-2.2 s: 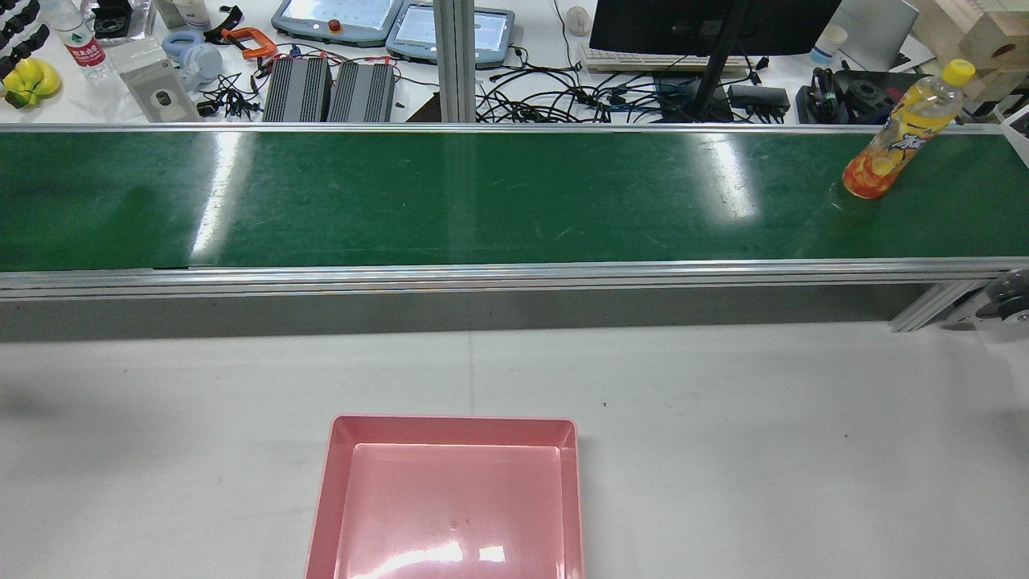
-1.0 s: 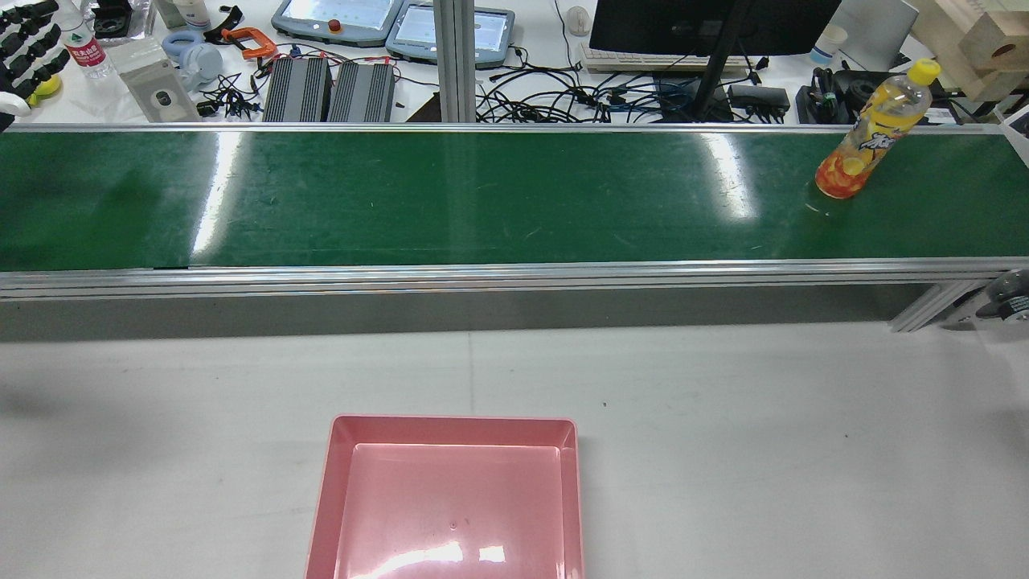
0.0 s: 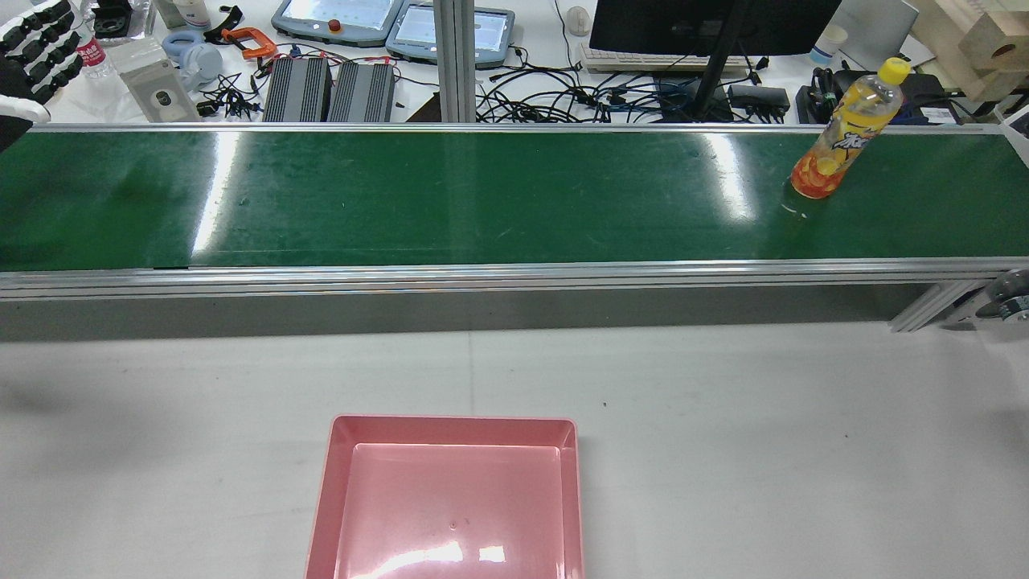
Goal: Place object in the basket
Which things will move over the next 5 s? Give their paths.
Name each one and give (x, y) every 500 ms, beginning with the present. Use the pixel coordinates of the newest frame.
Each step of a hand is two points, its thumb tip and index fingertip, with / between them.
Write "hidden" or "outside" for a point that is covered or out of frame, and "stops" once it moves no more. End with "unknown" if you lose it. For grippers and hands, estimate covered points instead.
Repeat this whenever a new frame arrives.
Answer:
yellow-capped iced tea bottle: (849, 130) (835, 130) (822, 130) (809, 130) (795, 130) (781, 130) (768, 130) (754, 130) (740, 129) (727, 129) (713, 129)

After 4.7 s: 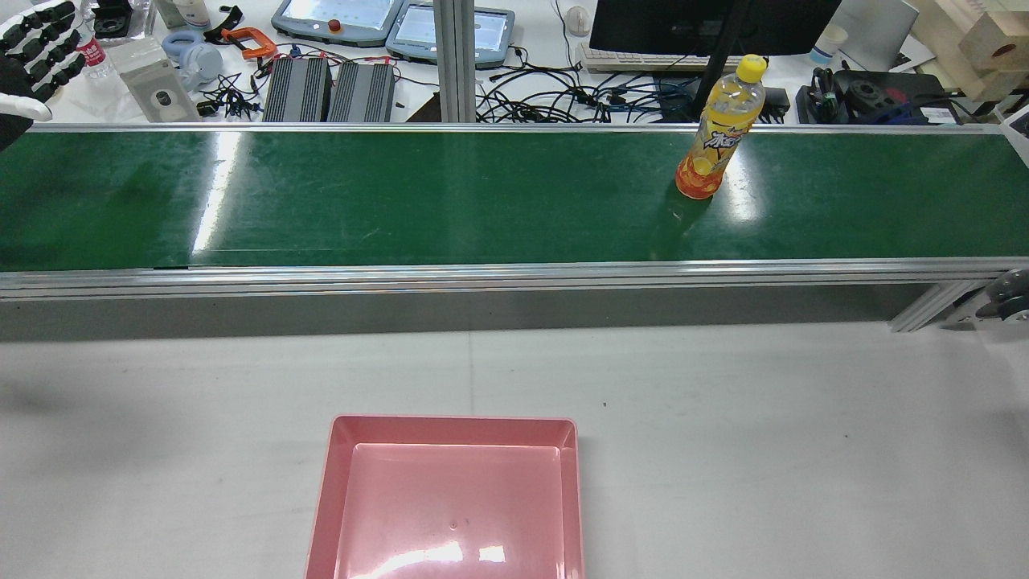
yellow-capped iced tea bottle: (720, 129) (706, 129) (692, 129) (679, 129) (666, 129) (652, 129) (638, 129) (623, 129) (609, 129) (595, 129) (580, 129)

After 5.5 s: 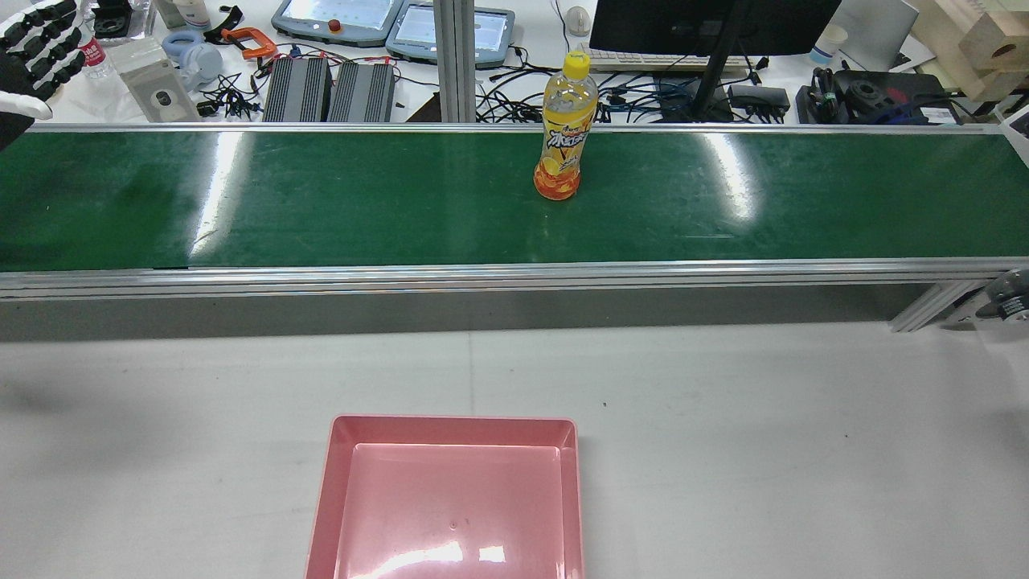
yellow-capped iced tea bottle: (566, 129) (551, 128) (537, 127) (521, 127) (507, 127) (491, 127) (475, 127) (458, 127) (443, 126) (427, 125) (411, 125)
black and white robot hand: (51, 116)/(74, 5) (51, 116)/(74, 5) (51, 116)/(74, 5) (51, 116)/(74, 5) (55, 120)/(75, 1) (59, 118)/(78, 1) (66, 120)/(84, 5) (69, 122)/(87, 6) (68, 121)/(87, 6) (82, 130)/(100, 15) (106, 144)/(121, 31)

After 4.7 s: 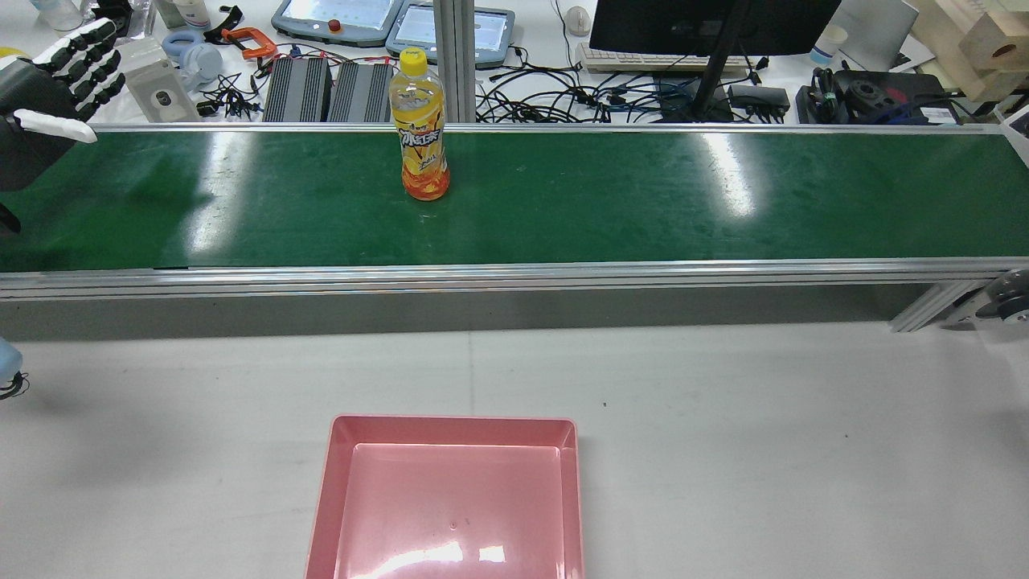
yellow-capped iced tea bottle: (420, 125) (404, 125) (388, 125) (372, 125) (357, 125) (341, 125) (327, 125) (312, 125) (298, 125) (283, 125) (268, 125)
black and white robot hand: (95, 138)/(111, 23) (115, 149)/(130, 38) (116, 147)/(130, 36) (116, 146)/(130, 35) (117, 143)/(133, 24) (146, 148)/(151, 9) (163, 162)/(177, 24) (191, 163)/(208, 31) (221, 162)/(240, 37) (251, 161)/(273, 44) (266, 167)/(288, 54)

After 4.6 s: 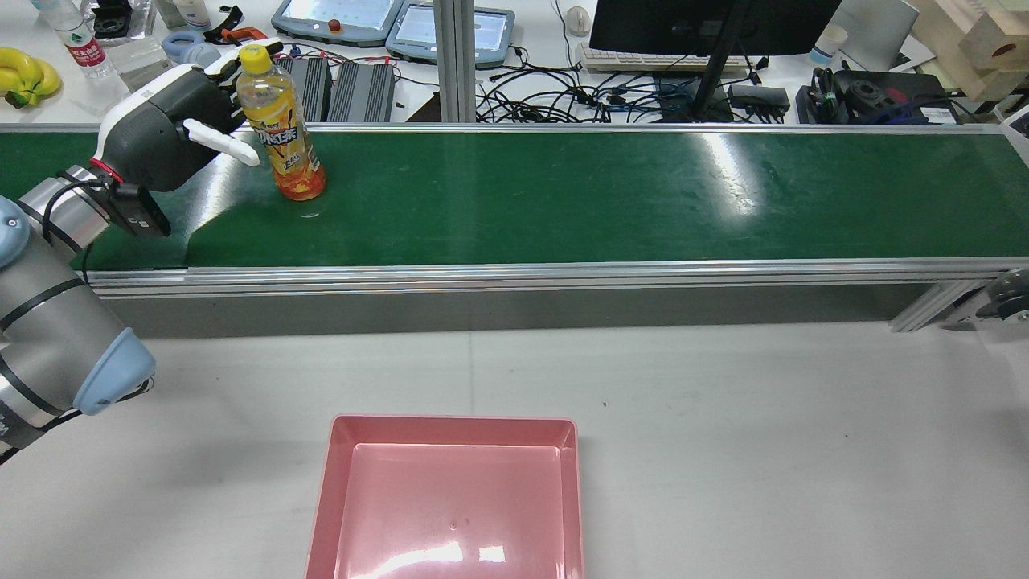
yellow-capped iced tea bottle: (280, 125) (265, 124) (253, 124) (254, 128) (310, 145) (386, 229) (454, 335) (451, 380) (437, 414) (451, 451) (513, 497)
black and white robot hand: (257, 161)/(280, 45) (269, 168)/(290, 57) (269, 160)/(288, 84) (268, 143)/(285, 125) (321, 164)/(342, 147) (388, 261)/(413, 250) (452, 384)/(478, 370) (438, 448)/(485, 401) (410, 503)/(482, 416) (395, 538)/(504, 400) (408, 533)/(559, 331)

